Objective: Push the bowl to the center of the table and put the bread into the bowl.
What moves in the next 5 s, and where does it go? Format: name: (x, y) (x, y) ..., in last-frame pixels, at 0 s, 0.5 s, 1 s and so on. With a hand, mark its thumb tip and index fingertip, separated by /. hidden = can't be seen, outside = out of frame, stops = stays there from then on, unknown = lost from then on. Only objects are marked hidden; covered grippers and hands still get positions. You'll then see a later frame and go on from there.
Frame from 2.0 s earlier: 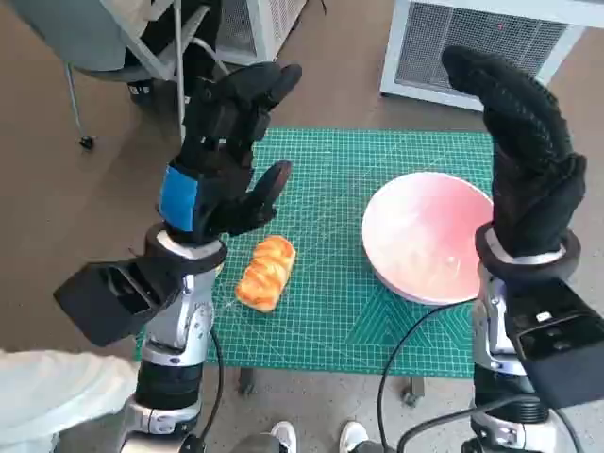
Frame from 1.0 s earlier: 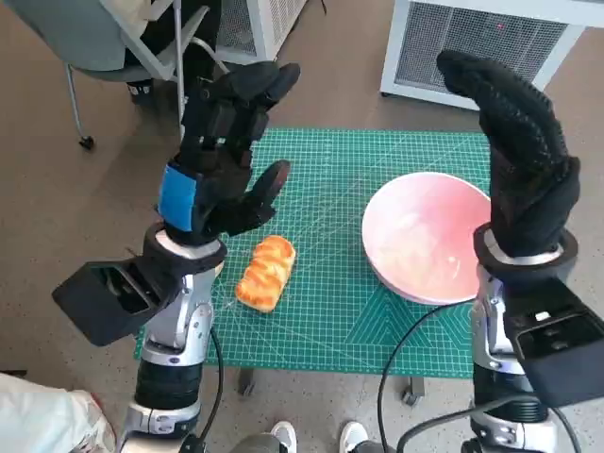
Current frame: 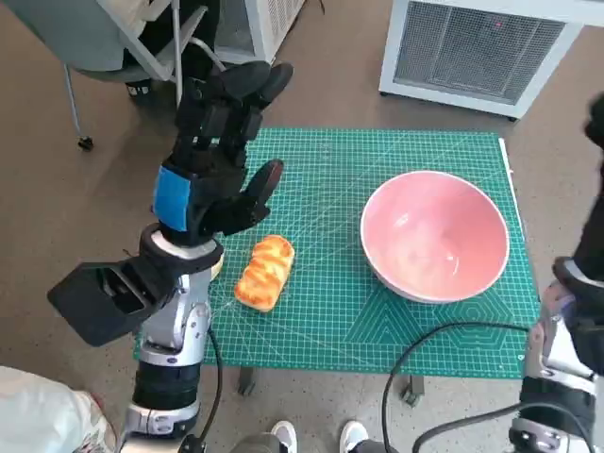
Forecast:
pink bowl: (434, 238) (434, 238) (434, 238) (434, 238) (419, 232) (393, 221) (380, 216) (375, 215) stops
left robot hand: (278, 162)/(290, 66) (278, 163)/(288, 67) (271, 163)/(281, 67) (262, 162)/(270, 65) (253, 166)/(257, 74) (243, 174)/(242, 89) (241, 200)/(236, 118) (246, 236)/(239, 154) (261, 260)/(257, 183) (275, 284)/(275, 211) (281, 291)/(283, 224)
right robot hand: (602, 198)/(593, 106) (602, 200)/(599, 165) (602, 209)/(575, 188) (573, 210)/(535, 195) (539, 195)/(501, 185) (513, 172)/(475, 165) (509, 150)/(468, 143) (521, 134)/(474, 120) (542, 143)/(483, 93) (563, 152)/(492, 66) (572, 162)/(493, 58)

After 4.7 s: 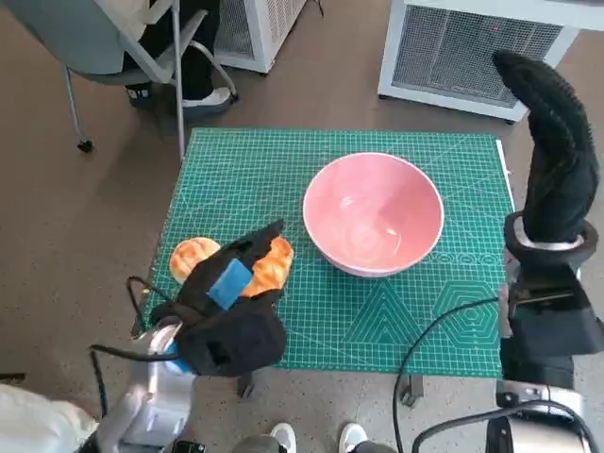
long orange bread loaf: (265, 274) (264, 271) (261, 268) (256, 264) (247, 243) (240, 192) (269, 164) (329, 181) (378, 197) (381, 205) (383, 212)
left robot hand: (281, 293)/(282, 223) (281, 289)/(283, 224) (278, 285)/(284, 228) (272, 281)/(284, 233) (264, 261)/(275, 217) (262, 215)/(267, 167) (290, 192)/(300, 146) (341, 209)/(362, 171) (375, 221)/(407, 185) (346, 218)/(383, 154) (317, 215)/(360, 123)
right robot hand: (572, 156)/(495, 55) (572, 166)/(492, 60) (569, 174)/(486, 66) (559, 180)/(478, 72) (554, 184)/(474, 76) (556, 188)/(475, 80) (560, 193)/(480, 85) (569, 196)/(487, 86) (576, 200)/(494, 88) (579, 204)/(496, 89) (582, 208)/(497, 91)

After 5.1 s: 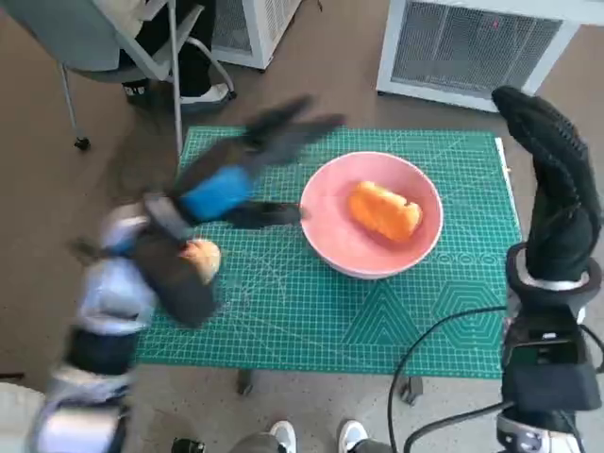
long orange bread loaf: (384, 211) (379, 224) (374, 236) (372, 237) stops
round bread bun: (198, 261) (198, 261) (198, 261) (198, 261) (198, 261) (198, 260) (196, 253) (227, 229) (270, 198) (313, 168) (361, 174)
left robot hand: (303, 212)/(344, 119) (237, 240)/(270, 150) (171, 267)/(196, 182) (177, 288)/(202, 212) (192, 291)/(216, 223) (202, 283)/(224, 227) (202, 273)/(223, 228) (233, 251)/(257, 205) (276, 225)/(304, 175) (319, 200)/(352, 145) (363, 207)/(399, 158)
right robot hand: (581, 208)/(496, 92) (573, 210)/(487, 96) (565, 212)/(477, 100) (564, 208)/(473, 97) (564, 208)/(471, 96) (565, 208)/(471, 96) (566, 210)/(471, 98) (563, 209)/(469, 98) (559, 208)/(466, 97) (554, 206)/(463, 96) (548, 202)/(456, 93)

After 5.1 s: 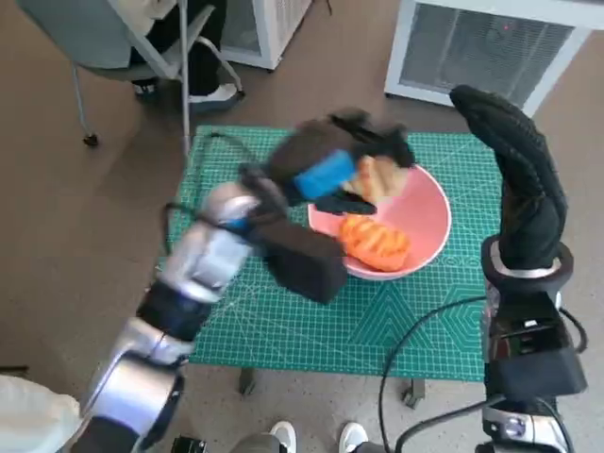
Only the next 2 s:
round bread bun: (375, 176) (396, 208) (365, 193) (378, 199) (388, 200)
left robot hand: (376, 210)/(412, 162) (381, 223)/(440, 164) (387, 217)/(442, 144) (373, 177)/(402, 75) (336, 160)/(335, 54)
right robot hand: (546, 201)/(454, 92) (563, 204)/(466, 91) (571, 208)/(472, 93) (583, 201)/(482, 84) (593, 192)/(485, 68)

